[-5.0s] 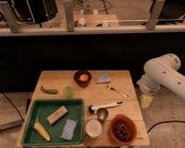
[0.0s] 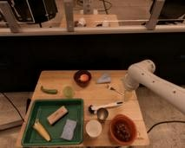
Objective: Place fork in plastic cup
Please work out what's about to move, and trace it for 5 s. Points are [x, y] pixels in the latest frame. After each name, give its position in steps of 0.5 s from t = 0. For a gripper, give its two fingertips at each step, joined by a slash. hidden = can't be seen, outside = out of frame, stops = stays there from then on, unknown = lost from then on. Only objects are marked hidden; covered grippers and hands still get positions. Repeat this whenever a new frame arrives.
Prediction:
robot's right gripper: [124, 99]/[119, 81] [123, 99]/[119, 82] [122, 98]/[119, 82] [122, 99]/[119, 83] [122, 99]/[120, 83] [118, 96]/[118, 81] [116, 94]/[119, 81] [115, 95]/[119, 84] [118, 89]/[119, 85] [120, 87]/[121, 84] [117, 92]/[120, 82]

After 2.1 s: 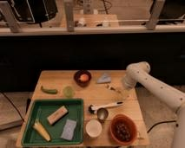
robot's right gripper: [122, 98]/[120, 82] [117, 95]/[118, 81] [116, 94]/[119, 82] [116, 94]/[119, 85] [118, 88]/[119, 86] [120, 87]/[121, 84] [117, 93]/[120, 82] [115, 95]/[119, 82] [114, 95]/[118, 82] [114, 94]/[117, 85] [115, 90]/[116, 88]

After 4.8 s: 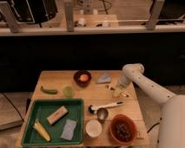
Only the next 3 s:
metal fork: [117, 91] [117, 91] [117, 89] [117, 87] [116, 85] [116, 83] [115, 81]
robot's right gripper: [114, 92]/[116, 87] [115, 90]/[116, 89] [115, 90]/[116, 89] [117, 89]/[117, 88] [118, 87]/[119, 86] [116, 84]/[117, 83] [112, 81]/[113, 80]

